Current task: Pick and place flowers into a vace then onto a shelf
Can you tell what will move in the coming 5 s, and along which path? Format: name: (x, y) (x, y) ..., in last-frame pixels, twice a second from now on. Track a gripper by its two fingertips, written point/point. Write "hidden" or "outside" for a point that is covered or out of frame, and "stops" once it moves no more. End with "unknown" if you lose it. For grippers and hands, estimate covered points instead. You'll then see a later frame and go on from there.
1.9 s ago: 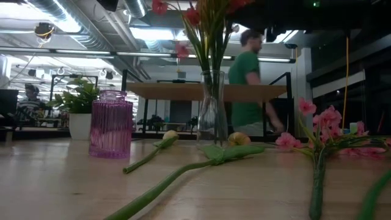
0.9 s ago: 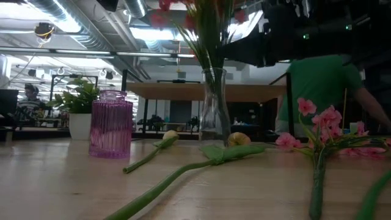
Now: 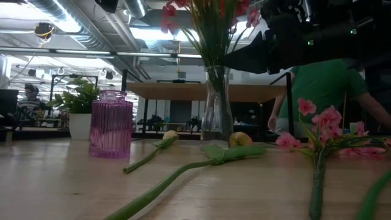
robot's right gripper: (219, 64)/(219, 65) (220, 58)/(220, 59) (222, 61)/(222, 63) (223, 60)/(222, 62) (222, 58)/(222, 59) (222, 56)/(222, 58) (222, 56)/(222, 58) (222, 53)/(221, 55) (218, 35)/(218, 37) stops

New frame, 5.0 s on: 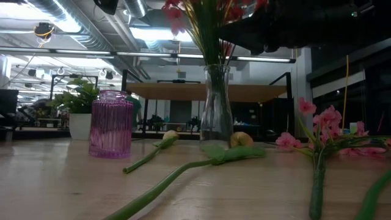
robot's left gripper: outside outside outside outside outside outside outside outside (156, 2)/(156, 1) (132, 32)/(132, 32) (135, 50)/(135, 50)
robot's right gripper: (216, 35)/(216, 35) (216, 48)/(216, 48) (216, 47)/(215, 51) (227, 42)/(224, 47) (231, 44)/(227, 49) (239, 38)/(234, 43) (263, 45)/(257, 51) (271, 49)/(264, 56) (269, 46)/(261, 55) (260, 50)/(254, 59) (255, 59)/(250, 66)

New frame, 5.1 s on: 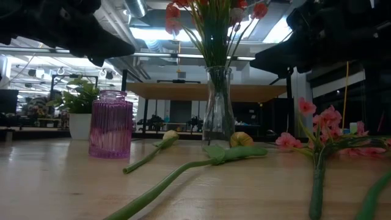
clear glass vase: (219, 108) (219, 108) (219, 108) (219, 108) (219, 108) (219, 108) (219, 108) (218, 108) (222, 79) (227, 48) (229, 49)
red flower bouquet with grassy stems: (217, 53) (217, 53) (217, 53) (217, 53) (217, 53) (217, 53) (217, 53) (216, 52) (223, 30) (230, 8) (229, 13)
robot's right gripper: (255, 59)/(250, 66) (254, 62)/(252, 64) (254, 62)/(251, 64) (256, 59)/(248, 67) (249, 72)/(242, 80) (227, 87)/(223, 94) (209, 85)/(208, 91) (208, 86)/(207, 90) (212, 59)/(211, 65) (225, 23)/(223, 31) (215, 25)/(215, 31)

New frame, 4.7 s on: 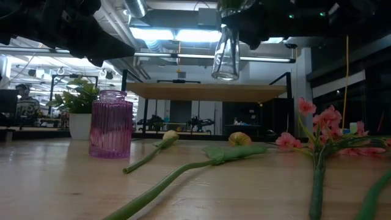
clear glass vase: (227, 45) (230, 52) (235, 54) (241, 52) (248, 51) (252, 57) (252, 63) stops
red flower bouquet with grassy stems: (230, 7) (229, 16) (234, 19) (242, 18) (250, 16) (252, 22) (249, 29) stops
robot's right gripper: (222, 23)/(221, 31) (218, 34)/(220, 39) (227, 44)/(229, 48) (237, 41)/(239, 45) (238, 42)/(239, 47) (245, 41)/(246, 46) (243, 48)/(245, 53) (244, 52)/(245, 57) stops

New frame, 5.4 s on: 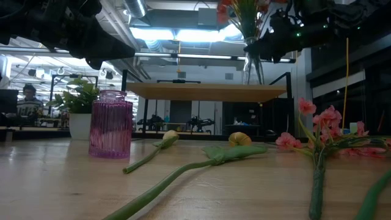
robot's left gripper: (135, 53)/(135, 53) (135, 53)/(135, 53) (135, 53)/(135, 53) (135, 53)/(135, 53) (136, 51)/(136, 51) (136, 59)/(136, 59) (175, 60)/(175, 60) (236, 47)/(236, 47) (210, 78)/(211, 78) (186, 101)/(191, 100) (171, 114)/(180, 113)
robot's right gripper: (243, 53)/(245, 58) (243, 52)/(245, 59) (249, 47)/(251, 55) (264, 41)/(265, 50) (273, 46)/(271, 51) (278, 64)/(278, 65) (282, 58)/(281, 58) (291, 52)/(290, 52) (300, 48)/(300, 48) stops

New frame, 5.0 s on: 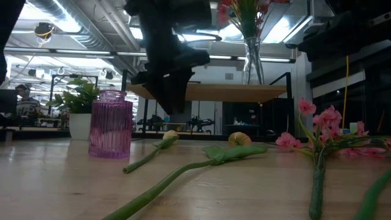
purple ribbed glass vase: (111, 125) (111, 125) (111, 125) (111, 125) (111, 125) (111, 125) (110, 125) (91, 125) (58, 124) (45, 124) (45, 124)
pale yellow tulip: (155, 150) (155, 150) (155, 150) (155, 150) (155, 150) (154, 151) (144, 150) (153, 125) (177, 84) (171, 50) (161, 34)
robot's left gripper: (171, 114)/(180, 113) (153, 123)/(163, 123) (156, 129)/(166, 129) (160, 129)/(171, 128) (161, 128)/(171, 128) (160, 141)/(172, 141) (155, 153)/(165, 155) (178, 146)/(179, 146) (209, 98)/(209, 98) (192, 29)/(192, 28) (178, 29)/(178, 29)
robot's right gripper: (300, 48)/(300, 49) (303, 55)/(302, 55) (303, 55)/(302, 55) (303, 55)/(302, 55) (303, 55)/(302, 56) (303, 57)/(303, 58) (303, 64)/(302, 64) stops

